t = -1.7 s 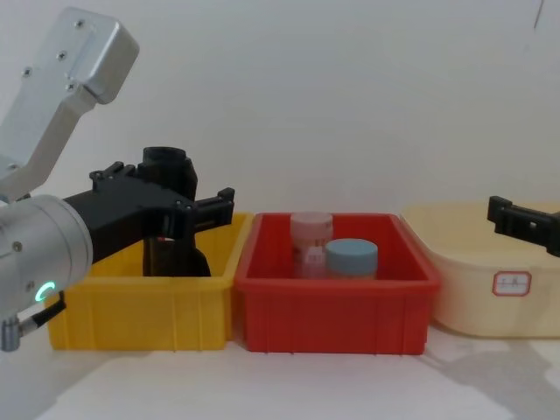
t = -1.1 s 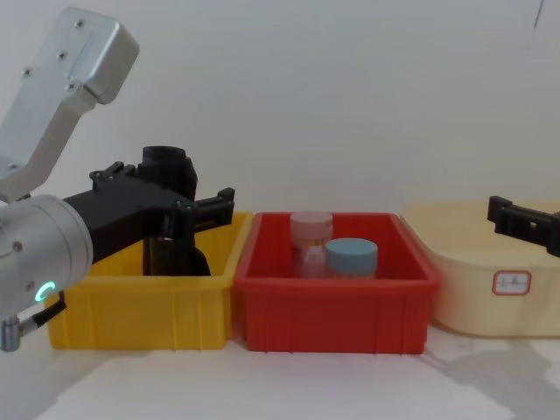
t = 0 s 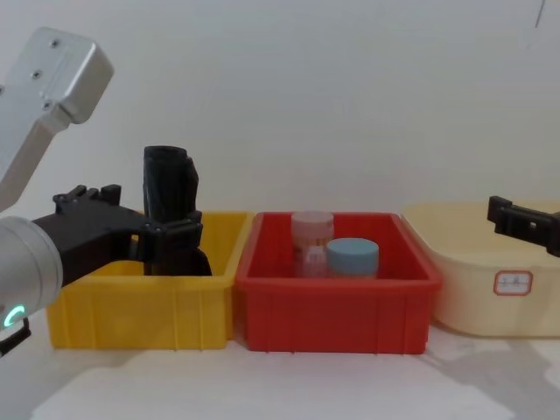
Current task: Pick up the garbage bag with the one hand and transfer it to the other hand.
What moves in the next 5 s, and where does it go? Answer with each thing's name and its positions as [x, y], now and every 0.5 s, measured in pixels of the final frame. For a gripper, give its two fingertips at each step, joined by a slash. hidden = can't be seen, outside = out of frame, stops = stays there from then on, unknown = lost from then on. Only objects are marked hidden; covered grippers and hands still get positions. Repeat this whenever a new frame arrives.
black garbage bag roll with red label: [175, 237] [175, 237] [175, 237] [175, 237] [176, 237] [182, 235] [175, 212] [212, 180] [283, 151] [353, 122] [401, 109]
robot's left gripper: [124, 192]/[200, 220] [113, 205]/[188, 225] [117, 201]/[189, 216] [144, 198]/[211, 213] [163, 193]/[226, 206] [184, 188]/[223, 197] [176, 171]/[205, 178] [197, 103]/[224, 113] [266, 70]/[292, 80] [357, 60]/[384, 68] [449, 47]/[478, 51]

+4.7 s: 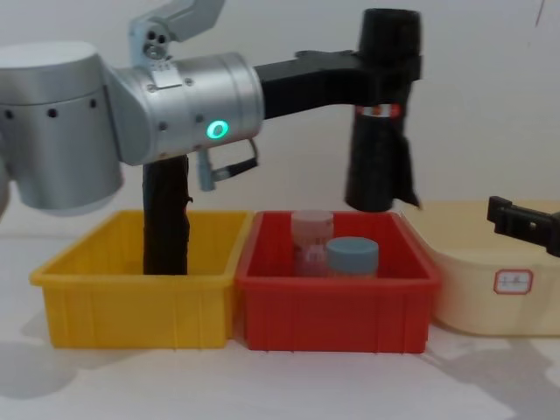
black garbage bag roll with red label: [382, 110] [414, 108] [446, 106] [473, 104] [474, 105] [474, 105] [474, 105] [473, 105] stops
robot's left gripper: [400, 54]/[427, 61] [464, 43]/[495, 46] [477, 44]/[508, 45] [481, 46]/[513, 46] [483, 46]/[515, 46] [483, 46]/[515, 46] [483, 46]/[515, 46] [483, 46]/[514, 46] [483, 46]/[515, 46] [483, 46]/[514, 46] [479, 46]/[522, 46]
robot's right gripper: [490, 200]/outside [490, 200]/outside [490, 200]/outside [484, 167]/outside [456, 139]/[536, 122] [431, 150]/[510, 131] [421, 145]/[499, 125] [414, 153]/[491, 132] [408, 146]/[484, 126] [415, 144]/[461, 130] [417, 145]/[458, 134]

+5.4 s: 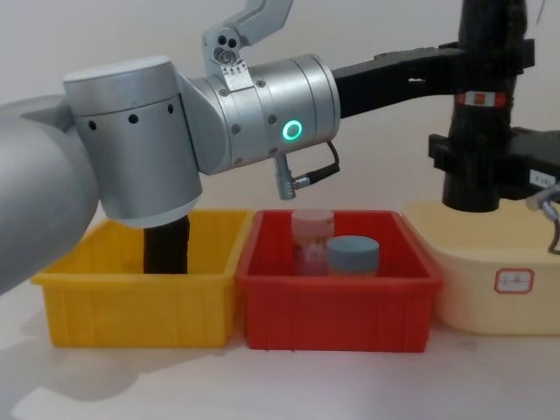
black garbage bag roll with red label: [483, 100] [548, 82] hidden hidden hidden hidden hidden hidden hidden hidden hidden
robot's left gripper: [467, 46]/[536, 46] [463, 46]/[540, 46] [463, 46]/[540, 46] [463, 46]/[540, 46] [461, 47]/[538, 47] [402, 37]/[477, 39] [295, 31]/[369, 36] [204, 50]/[279, 58] [174, 60]/[249, 68] [165, 62]/[241, 70] [163, 62]/[239, 71]
robot's right gripper: [433, 138]/[474, 128] [508, 117]/[549, 111] outside outside outside [529, 87]/outside [488, 102]/outside [430, 115]/[500, 94] [377, 146]/[444, 119] [347, 195]/[410, 167] [326, 226]/[388, 197]

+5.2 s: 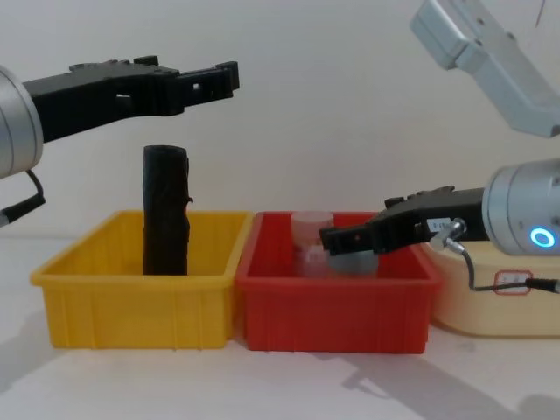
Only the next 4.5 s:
small jar with blue lid: [352, 281] [352, 281] [352, 281] [352, 281] [352, 281] [352, 280] [355, 237] [397, 153] [440, 180] [482, 236]
robot's right gripper: [320, 235]/[382, 205] [313, 246]/[374, 217] [313, 251]/[373, 224] [313, 251]/[373, 226] [314, 252]/[374, 229] [323, 252]/[362, 235] [324, 208]/[363, 193] [371, 107]/[413, 96] [421, 119]/[463, 104] [445, 166]/[494, 144]

